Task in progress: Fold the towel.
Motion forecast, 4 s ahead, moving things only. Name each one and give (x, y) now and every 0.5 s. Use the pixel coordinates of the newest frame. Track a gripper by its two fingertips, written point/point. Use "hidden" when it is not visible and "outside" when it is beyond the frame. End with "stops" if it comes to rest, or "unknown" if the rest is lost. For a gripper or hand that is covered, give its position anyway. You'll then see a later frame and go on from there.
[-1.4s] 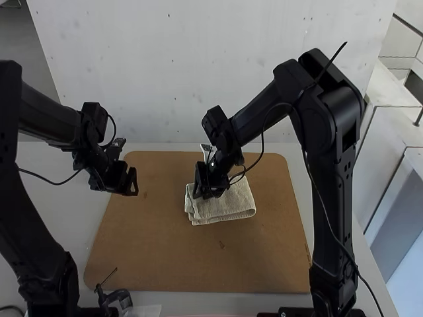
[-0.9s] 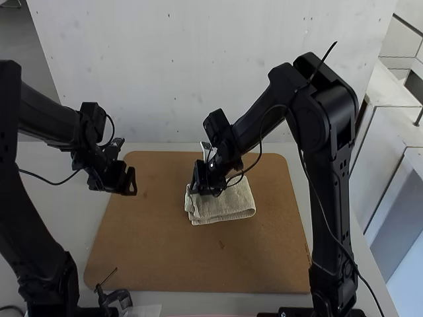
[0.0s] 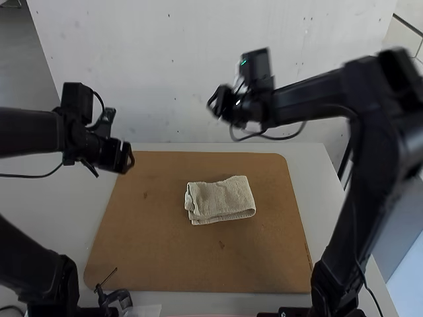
left gripper: (133, 162)/(108, 154) (131, 137)/(98, 133) (126, 147)/(90, 143) (116, 141)/(81, 133) (117, 143)/(80, 137) (114, 145)/(77, 140) (111, 151)/(73, 149) (114, 160)/(75, 159) (115, 160)/(75, 159)
right gripper: (208, 106)/(227, 96) (274, 98)/(302, 99) (292, 128)/(323, 137) (294, 138)/(327, 144) (292, 147)/(327, 153) (291, 153)/(327, 159) (291, 155)/(327, 160) (294, 155)/(330, 161) (296, 155)/(332, 162)

